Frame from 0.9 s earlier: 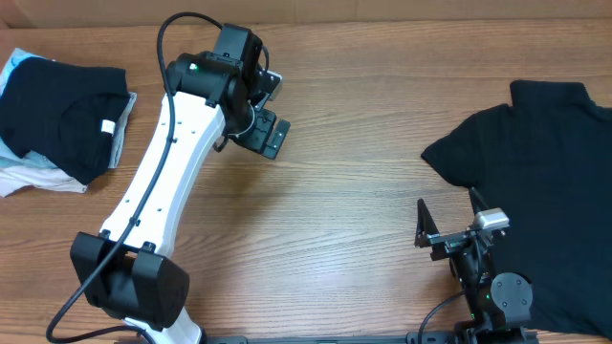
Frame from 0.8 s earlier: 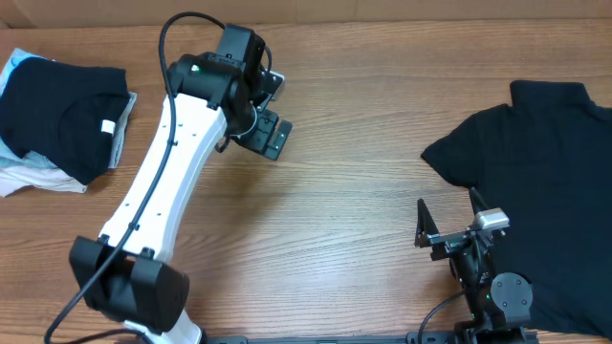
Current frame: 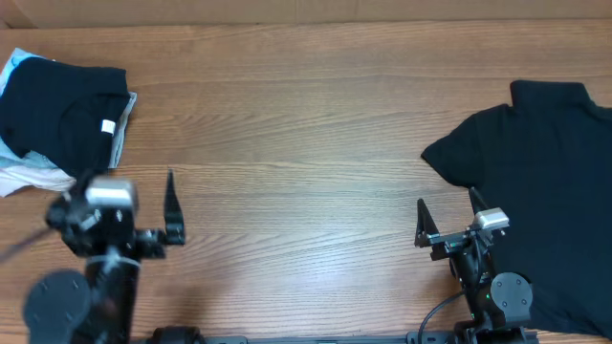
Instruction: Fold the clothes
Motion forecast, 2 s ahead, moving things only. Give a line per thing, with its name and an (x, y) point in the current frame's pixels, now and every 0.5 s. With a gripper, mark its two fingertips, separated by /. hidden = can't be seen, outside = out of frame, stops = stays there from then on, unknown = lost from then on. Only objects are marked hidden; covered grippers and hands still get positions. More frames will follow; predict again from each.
robot's left gripper: (90, 165)/(168, 169) (134, 201)/(194, 200) (157, 203)/(210, 203) stops

